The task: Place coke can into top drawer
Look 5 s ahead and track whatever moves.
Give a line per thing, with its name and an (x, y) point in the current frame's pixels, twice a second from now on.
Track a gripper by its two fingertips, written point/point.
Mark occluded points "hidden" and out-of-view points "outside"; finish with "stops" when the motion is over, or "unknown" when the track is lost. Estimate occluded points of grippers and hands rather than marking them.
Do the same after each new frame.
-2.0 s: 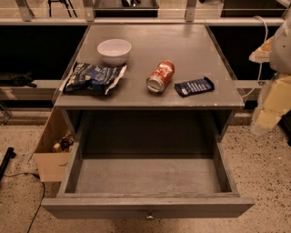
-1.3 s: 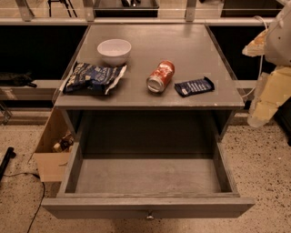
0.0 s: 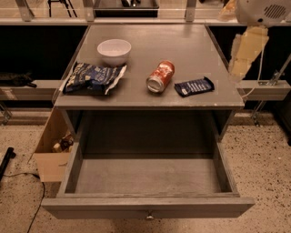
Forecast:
robot gripper with yellow fingers: (219, 19)/(235, 80) (206, 9)/(222, 66) (190, 6)/(210, 60) (176, 4)/(201, 57) (173, 2)/(196, 56) (170, 4)/(193, 58) (167, 11)/(192, 61) (158, 24)/(186, 68) (155, 33)/(184, 72) (155, 39)/(186, 79) (156, 45)/(186, 85)

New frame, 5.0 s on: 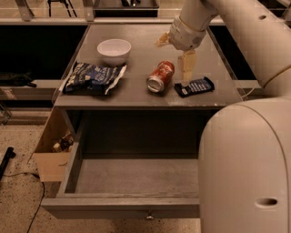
robot gripper with yellow fingers: (156, 45)/(186, 85) (153, 45)/(183, 83) (150, 45)/(180, 82) (149, 46)/(179, 82) (151, 48)/(180, 84) (152, 49)/(180, 86) (149, 46)/(177, 84) (145, 50)/(175, 86) (146, 55)/(173, 88) (148, 63)/(168, 87) (151, 68)/(165, 84)

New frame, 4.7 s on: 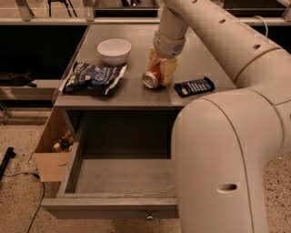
red coke can: (158, 75) (159, 75) (160, 74) (162, 71) (168, 63) (190, 66) (211, 69) (209, 75) (197, 92) (188, 107) (189, 113)
robot gripper with yellow fingers: (150, 67)/(165, 85) (151, 68)/(164, 84) (152, 67)/(165, 83) (155, 64)/(168, 80) (161, 55)/(173, 74) (183, 56)/(194, 79) (205, 57)/(215, 84) (203, 62)/(212, 89) (192, 79)/(197, 107) (184, 94)/(187, 122) (185, 101)/(189, 128)

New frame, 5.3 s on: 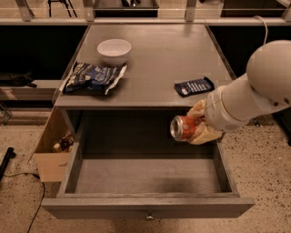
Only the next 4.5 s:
red coke can: (191, 128) (191, 144) (190, 145) (187, 151) (185, 154) (181, 155) (179, 155) (176, 162) stops
robot gripper with yellow fingers: (187, 116)/(191, 143) (188, 132)/(192, 159) (186, 133)/(189, 159) (183, 139)/(187, 165) (181, 142)/(185, 168) (178, 144)/(181, 168) (176, 144)/(180, 168) (174, 151)/(177, 174) (174, 153)/(176, 176) (174, 153)/(176, 176)

